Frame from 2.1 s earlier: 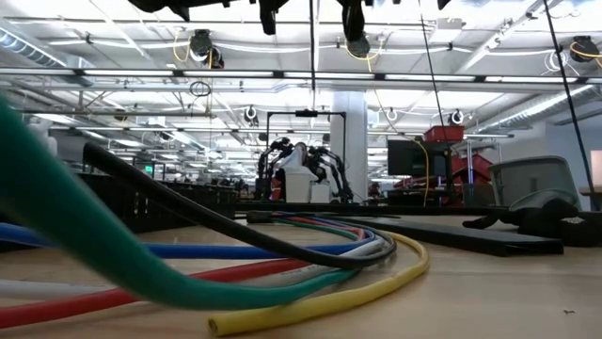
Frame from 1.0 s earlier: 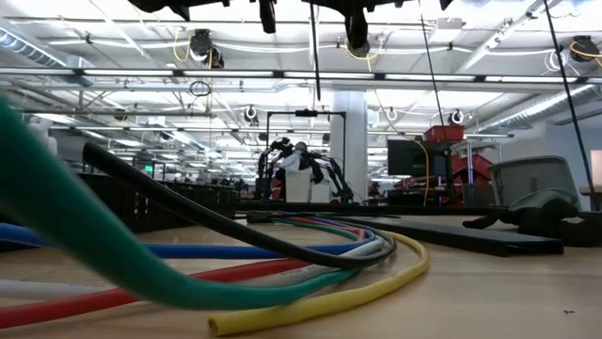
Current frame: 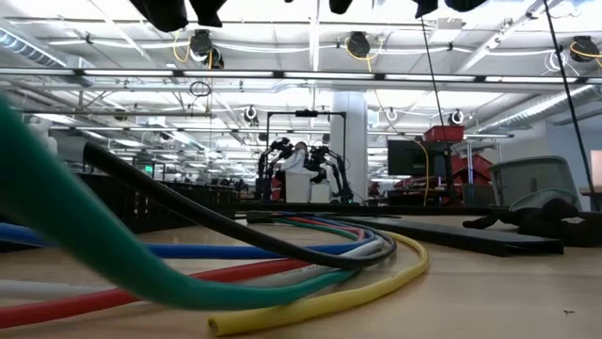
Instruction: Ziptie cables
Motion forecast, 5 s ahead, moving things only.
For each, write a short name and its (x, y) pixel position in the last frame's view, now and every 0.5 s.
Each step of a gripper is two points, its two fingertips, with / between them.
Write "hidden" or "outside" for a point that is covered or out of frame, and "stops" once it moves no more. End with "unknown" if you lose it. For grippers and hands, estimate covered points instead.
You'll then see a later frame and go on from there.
robot's left gripper: outside outside outside outside outside outside outside outside outside outside (332, 3)/(332, 3)
robot's right gripper: outside outside outside outside outside outside outside outside outside (338, 23)/(347, 37) (351, 32)/(364, 40)

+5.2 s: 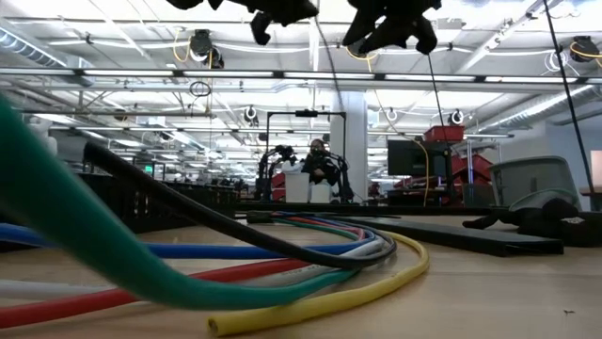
black zip tie: (330, 58) (340, 53) (344, 52) (348, 47) (339, 47) (344, 40) (355, 51) (357, 52) (371, 39) hidden hidden
robot's left gripper: (318, 9)/(318, 9) (308, 20)/(308, 20) (315, 14)/(315, 14) (329, 2)/(329, 2) (322, 10)/(322, 10) outside outside outside outside outside outside
robot's right gripper: (344, 44)/(358, 52) (340, 48)/(355, 53) (341, 53)/(355, 56) (335, 43)/(349, 48) (339, 20)/(353, 23) (339, 31)/(349, 33) (344, 32)/(344, 32) (344, 31)/(344, 31) (365, 32)/(365, 32) outside outside

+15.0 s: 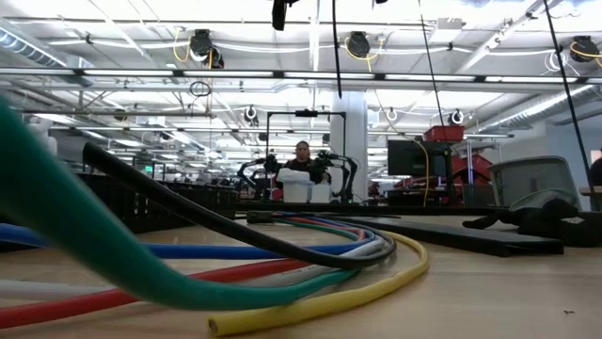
black zip tie: (336, 40) (335, 39) (336, 41) (340, 43) hidden hidden hidden hidden hidden hidden (300, 6)
robot's left gripper: outside outside outside (257, 4)/(255, 11) outside outside outside outside outside outside outside

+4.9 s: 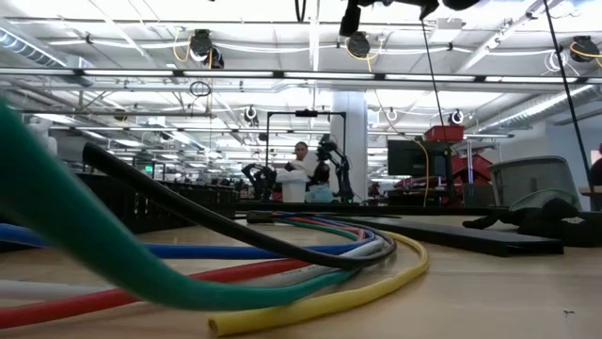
black zip tie: (300, 6) hidden hidden hidden hidden hidden hidden hidden hidden hidden (317, 8)
robot's left gripper: outside outside (288, 11)/(277, 29) outside outside outside outside outside outside outside outside

